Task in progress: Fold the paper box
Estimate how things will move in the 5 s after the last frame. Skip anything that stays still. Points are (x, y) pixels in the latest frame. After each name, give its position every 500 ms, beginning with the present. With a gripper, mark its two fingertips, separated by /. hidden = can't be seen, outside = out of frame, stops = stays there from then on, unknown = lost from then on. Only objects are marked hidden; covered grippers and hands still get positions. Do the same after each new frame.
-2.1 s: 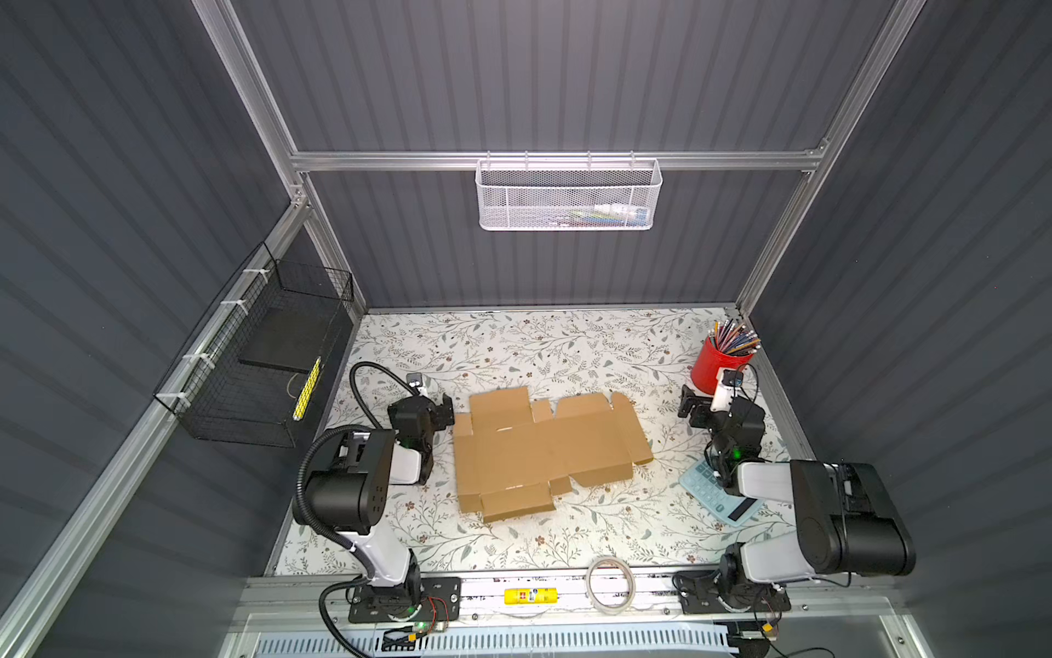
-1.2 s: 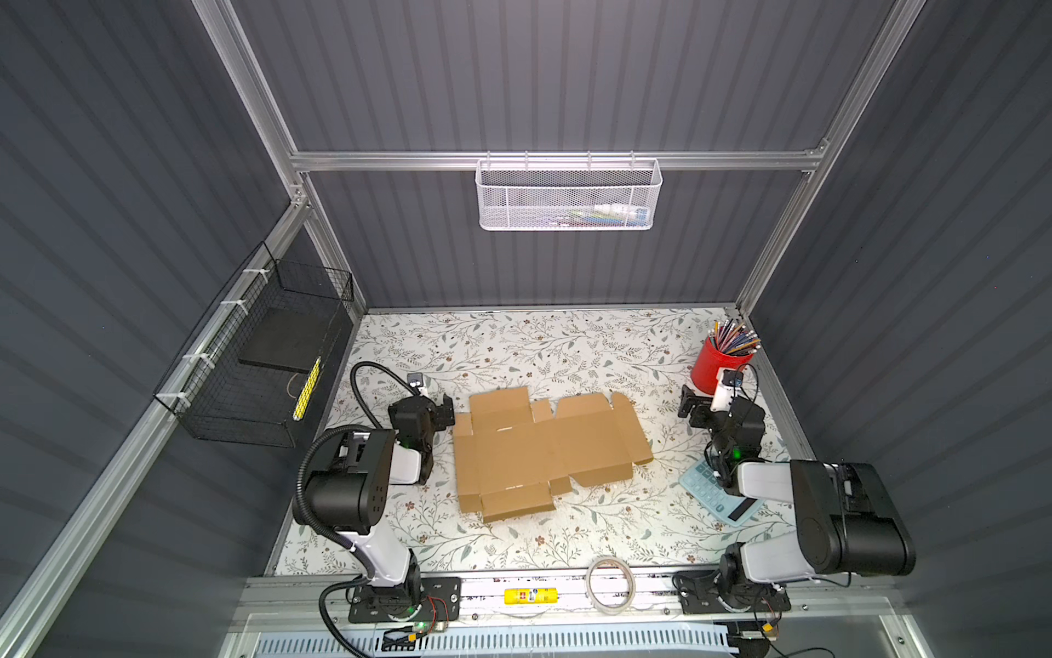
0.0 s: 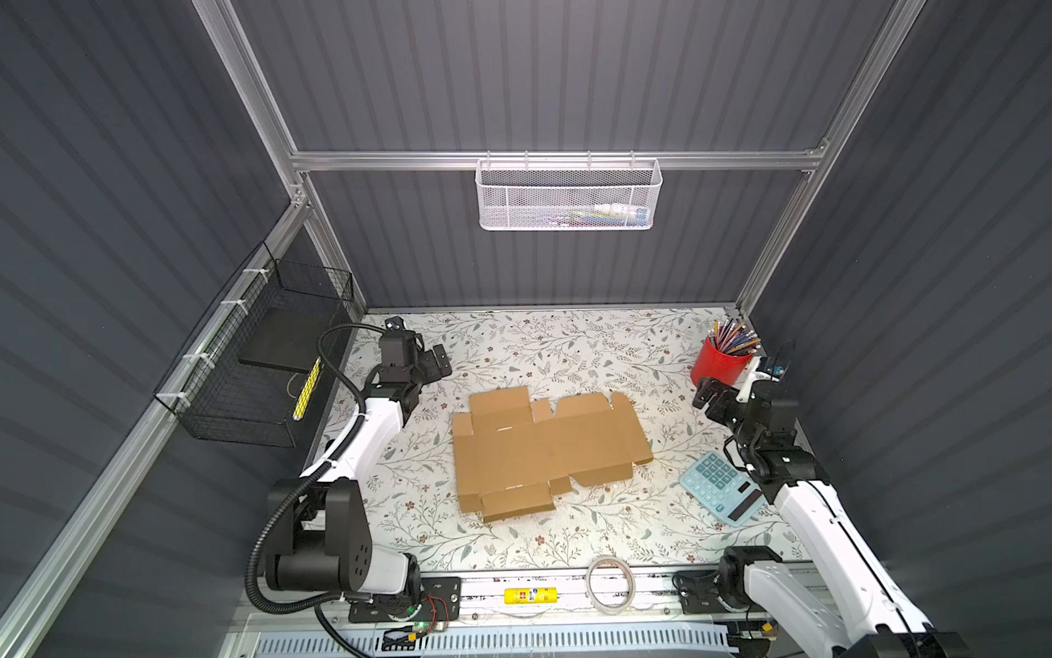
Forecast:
brown cardboard box blank: (544, 451) (544, 451) (544, 451) (544, 451) (544, 451) (544, 451) (547, 451) (551, 452) (559, 445) (566, 440) (567, 439)
robot's left gripper: (404, 366)/(442, 354) (443, 393)/(477, 387) (467, 419)/(467, 419) (466, 434)/(466, 434) (467, 440)/(467, 440) (465, 443)/(465, 443) (466, 447)/(466, 447) (474, 457)/(474, 457) (494, 466)/(494, 466) (516, 469)/(516, 469) (508, 422)/(508, 422)
robot's right gripper: (701, 381)/(741, 397) (642, 411)/(663, 415) (622, 427)/(622, 427) (608, 432)/(608, 432) (601, 438)/(602, 438) (594, 431)/(594, 431) (595, 430)/(595, 430) (594, 421)/(594, 421) (589, 403)/(589, 403) (583, 381)/(583, 381) (604, 400)/(605, 400)

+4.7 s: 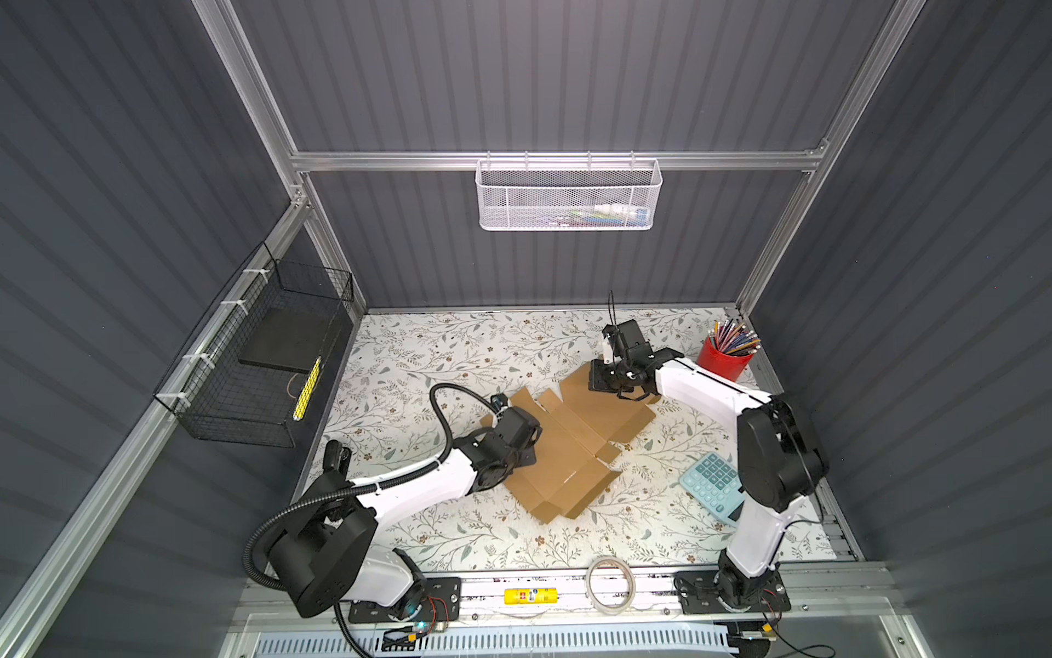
brown cardboard box blank: (567, 439) (567, 439) (566, 438) (562, 437) (566, 435) (574, 434) (574, 434) (573, 433) (569, 427) (565, 422) (561, 417)
robot's left gripper: (518, 444)/(518, 444) (503, 424)/(503, 424) (498, 423)/(498, 423) (492, 436)/(492, 436) (513, 455)/(513, 455) (513, 400)/(513, 400) (548, 387)/(548, 387) (556, 384)/(556, 384) (547, 384)/(547, 384) (526, 392)/(526, 392) (513, 411)/(513, 411)
robot's right gripper: (592, 379)/(592, 379) (608, 409)/(608, 409) (611, 414)/(611, 414) (600, 400)/(600, 400) (584, 384)/(584, 384) (591, 394)/(591, 394) (597, 455)/(597, 455) (574, 461)/(574, 461) (567, 462)/(567, 462) (581, 452)/(581, 452) (594, 426)/(594, 426)

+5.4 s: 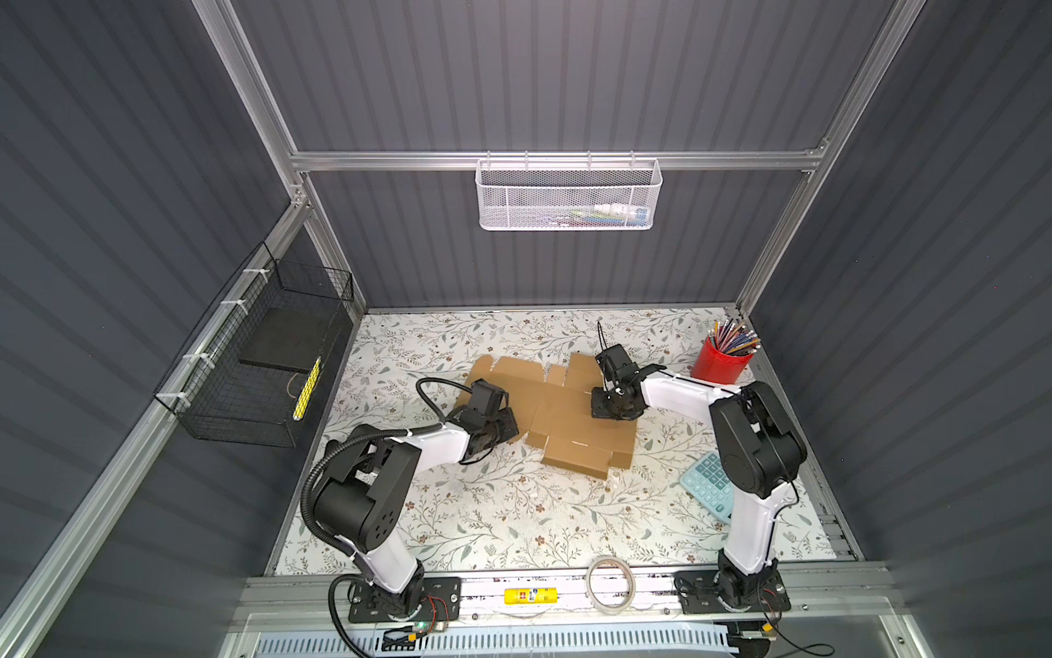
robot's left gripper: (510, 425)/(510, 425) (511, 388)/(511, 388) (497, 395)/(497, 395) (499, 400)/(499, 400) (496, 408)/(496, 408) (496, 425)/(496, 425) (510, 443)/(510, 443) (500, 411)/(500, 411) (496, 416)/(497, 416) (492, 424)/(493, 424) (496, 438)/(496, 438)
robot's right gripper: (600, 409)/(600, 409) (602, 403)/(603, 403) (597, 444)/(597, 444) (597, 443)/(597, 443) (600, 431)/(601, 431) (602, 414)/(602, 414) (600, 398)/(600, 398) (607, 409)/(607, 409) (605, 436)/(605, 436) (599, 430)/(599, 430) (592, 404)/(592, 404)

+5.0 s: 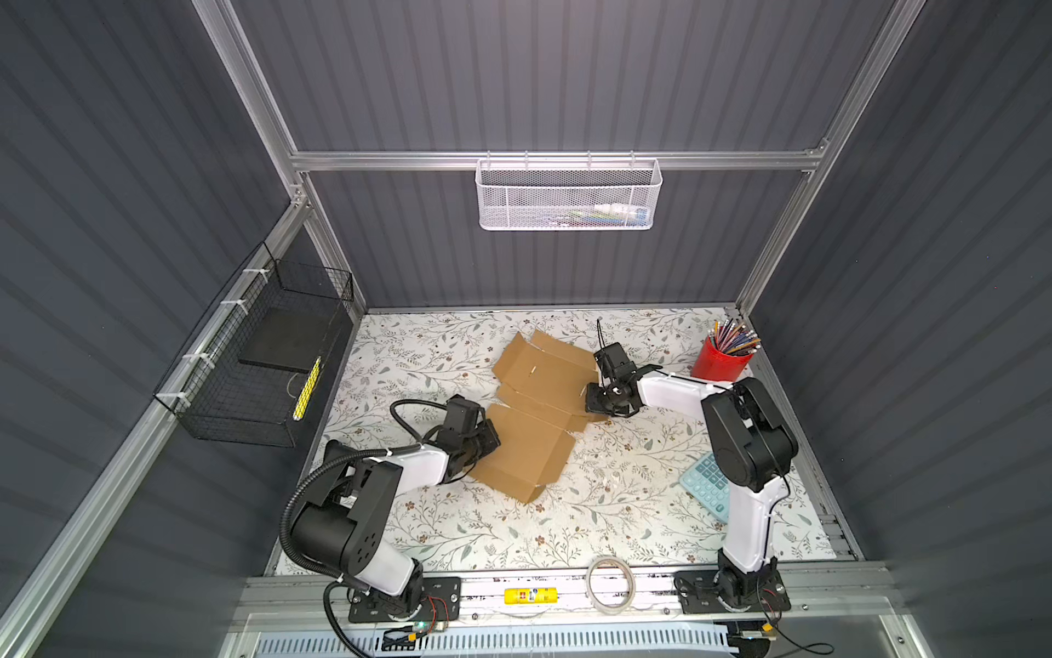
robot's left gripper: (496, 438)/(496, 438) (506, 448)/(506, 448) (488, 392)/(501, 387) (486, 375)/(509, 368) (493, 360)/(509, 357) (500, 366)/(512, 364) (507, 365)/(514, 364) (507, 364)/(510, 363) (505, 362)/(505, 362) (494, 368)/(495, 368) (480, 374)/(481, 374)
robot's right gripper: (592, 404)/(592, 404) (588, 390)/(592, 391) (596, 387)/(609, 388) (600, 400)/(615, 400) (600, 403)/(615, 404) (599, 406)/(613, 407) (596, 409)/(610, 411) (595, 410)/(609, 412) (590, 412)/(605, 414) (584, 413)/(600, 415) (567, 396)/(582, 400)

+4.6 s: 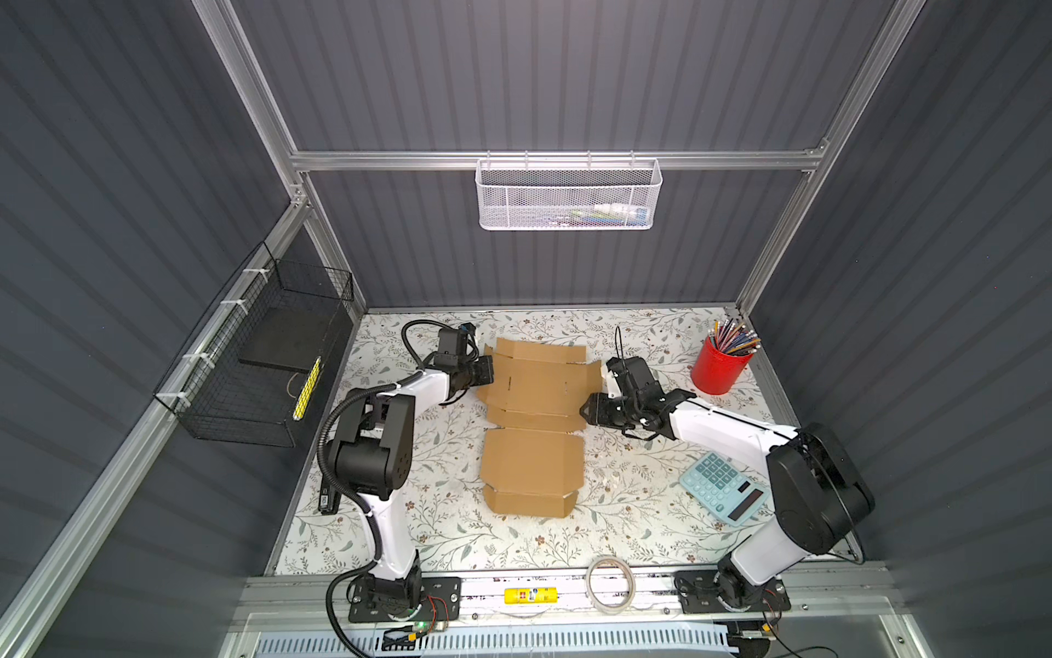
brown cardboard box blank: (536, 423) (531, 423) (527, 413) (523, 404) (524, 403) (529, 409) (533, 410) (536, 407) (536, 405) stops
robot's left gripper: (491, 369)/(492, 369) (477, 375)/(477, 375) (467, 378)/(467, 378) (459, 372)/(459, 372) (463, 368)/(464, 368) (469, 371)/(469, 371) (481, 369)/(481, 369) stops
robot's right gripper: (580, 410)/(596, 413) (565, 390)/(580, 395) (561, 364)/(575, 376) (552, 348)/(564, 365) (546, 340)/(558, 358) (543, 324)/(554, 343) (545, 318)/(555, 342) (546, 312)/(553, 337) (545, 311)/(552, 335) (544, 314)/(549, 334) (545, 323)/(549, 337)

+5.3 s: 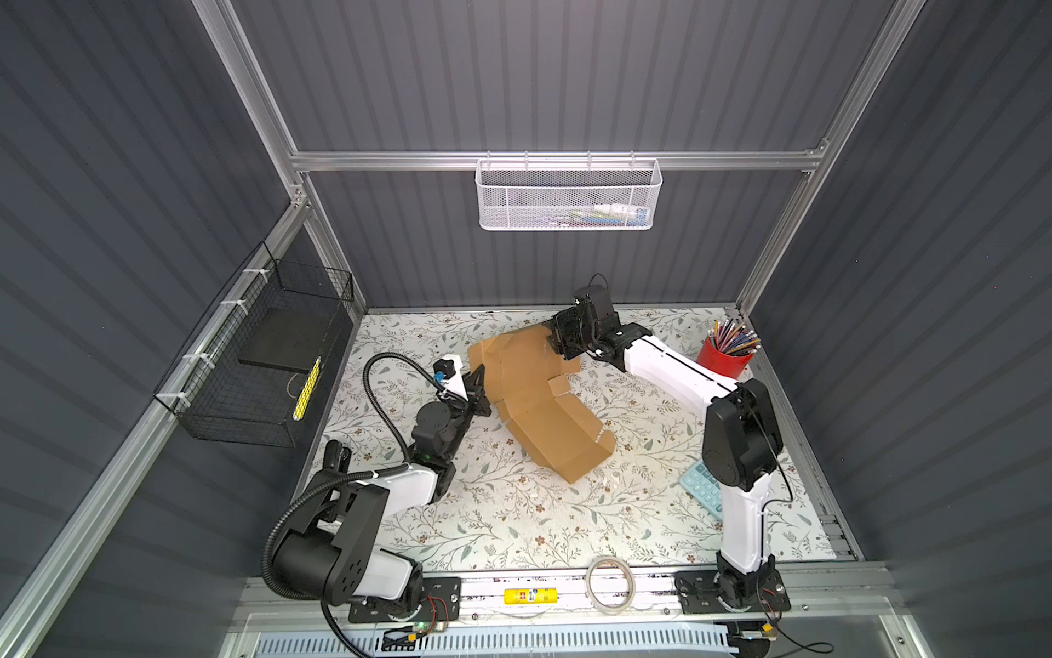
brown cardboard box blank: (539, 396) (541, 392) (542, 394) (547, 397) (550, 399) (555, 400) (565, 400) stops
robot's left gripper: (483, 366)/(483, 366) (487, 365)/(487, 365) (489, 371)/(489, 371) (487, 371)/(488, 371) (478, 376)/(494, 378) (464, 385)/(482, 386) (461, 393)/(484, 392) (465, 406)/(487, 405) (476, 404)/(496, 404) stops
robot's right gripper: (544, 323)/(548, 335) (540, 320)/(543, 331) (535, 317)/(537, 325) (534, 321)/(535, 324) (540, 328)/(541, 329) (545, 335)/(545, 336) (549, 337)/(549, 338) (541, 337)/(542, 338) (541, 345)/(542, 346) stops

